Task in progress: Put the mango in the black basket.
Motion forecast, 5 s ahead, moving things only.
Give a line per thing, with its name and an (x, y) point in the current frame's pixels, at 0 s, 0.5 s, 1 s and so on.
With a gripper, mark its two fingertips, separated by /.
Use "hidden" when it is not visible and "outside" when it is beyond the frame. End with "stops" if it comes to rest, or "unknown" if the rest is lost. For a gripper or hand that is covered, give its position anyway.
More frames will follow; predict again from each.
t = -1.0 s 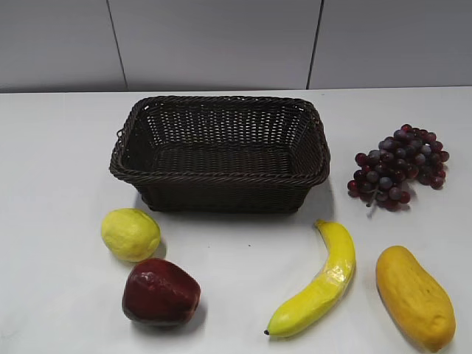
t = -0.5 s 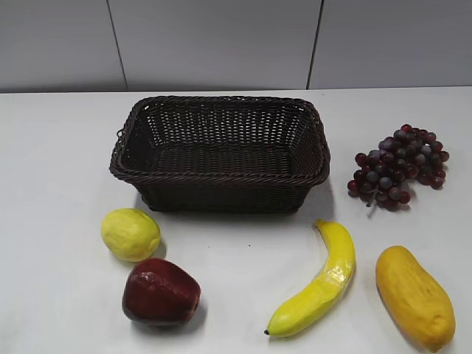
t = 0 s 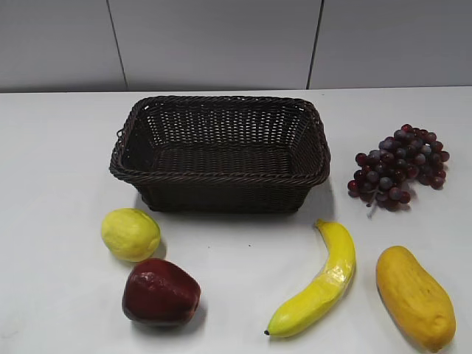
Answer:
orange-yellow mango: (415, 297) (415, 297) (415, 297) (415, 297) (415, 297) (413, 299) (417, 296) (390, 146) (302, 75) (231, 122) (212, 145)
robot's right gripper: outside outside outside (432, 310)/(471, 297) (410, 306)/(452, 290) (400, 333)/(442, 319) (402, 321)/(444, 308) (374, 151)/(415, 142) (272, 84)/(302, 70) (225, 156)/(234, 131) (214, 165)/(219, 138)

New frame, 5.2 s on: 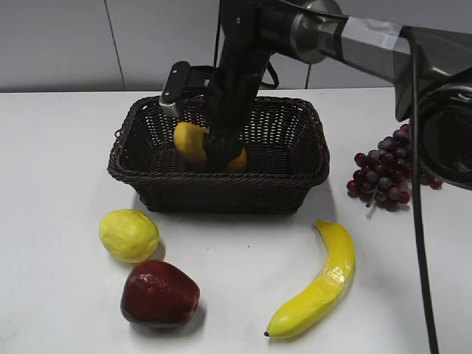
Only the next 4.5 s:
orange-yellow mango: (209, 149) (202, 156) stops
robot's right gripper: (213, 174)/(218, 148) (209, 179)/(215, 150) (221, 149)/(230, 120) (313, 92)/(333, 74) (433, 46)/outside outside outside stops

